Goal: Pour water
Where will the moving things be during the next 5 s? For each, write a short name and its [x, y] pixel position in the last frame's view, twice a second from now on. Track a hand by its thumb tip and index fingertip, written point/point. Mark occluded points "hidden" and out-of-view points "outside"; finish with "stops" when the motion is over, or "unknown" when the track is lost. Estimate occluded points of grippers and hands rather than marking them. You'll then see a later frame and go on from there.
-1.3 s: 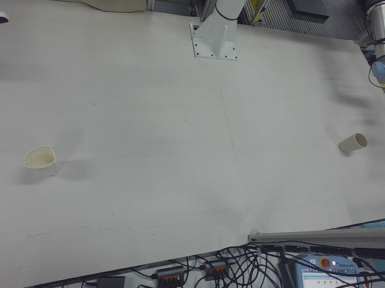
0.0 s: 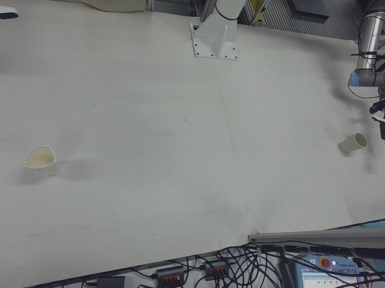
left robot hand: [17, 16]/[0, 60] [18, 17]/[0, 62] [19, 19]/[0, 63] [20, 20]/[0, 65] [18, 18]/[0, 63] [17, 16]/[0, 61] [16, 15]/[0, 60] outside outside outside [16, 127]/[0, 171]
right robot hand: [372, 117]/[384, 151] [364, 121]/[381, 155] [355, 124]/[376, 159] [347, 127]/[371, 162] [343, 128]/[363, 156] [339, 129]/[355, 149] [339, 130]/[352, 146] [341, 133]/[355, 145] [344, 134]/[357, 144] [345, 131]/[358, 142] [347, 129]/[359, 140]

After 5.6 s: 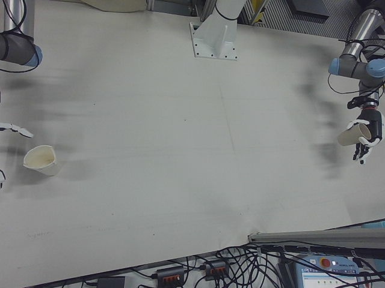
beige cylindrical cup: [354, 134] [355, 134] [355, 133] [341, 132] [317, 131] [294, 129] [270, 126] hidden hidden hidden hidden
white measuring cup with spout: [42, 160] [42, 158] [42, 156] [34, 152] [19, 148] [54, 143] [89, 138] hidden hidden hidden hidden
left robot hand: [33, 136]/[4, 179] [41, 139]/[24, 174] [49, 143]/[45, 169] [48, 142]/[47, 165] [40, 140]/[34, 161] [69, 131]/[76, 165] [97, 123]/[118, 170] [134, 113]/[160, 156] [174, 102]/[201, 137] [213, 91]/[242, 117] [206, 95]/[231, 122]
right robot hand: [347, 128]/[360, 139] [347, 127]/[360, 138] [348, 127]/[360, 138] [334, 126]/[346, 137] [309, 124]/[319, 135] [286, 121]/[294, 132] [262, 118]/[268, 129] [247, 115]/[251, 128] [234, 112]/[236, 129] [222, 110]/[221, 130] [215, 106]/[216, 128]

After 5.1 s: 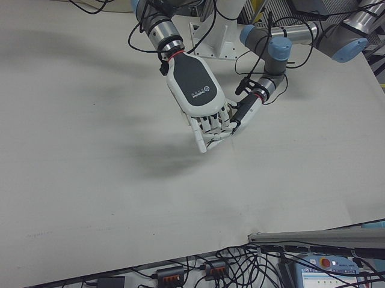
beige cylindrical cup: hidden hidden [233, 113] [253, 120] [290, 131] [326, 142] [342, 146] [347, 146] stops
left robot hand: [203, 96]/[227, 124] [192, 92]/[219, 127] [181, 87]/[210, 131] outside outside outside outside outside outside outside outside
right robot hand: [214, 105]/[215, 128] [218, 104]/[220, 122] [223, 103]/[226, 116] [245, 109]/[250, 120] [281, 121]/[289, 132] [318, 132]/[329, 145] [334, 138]/[344, 149] [339, 140]/[348, 150] [344, 133]/[355, 158] [348, 125]/[363, 166] [352, 123]/[365, 168]

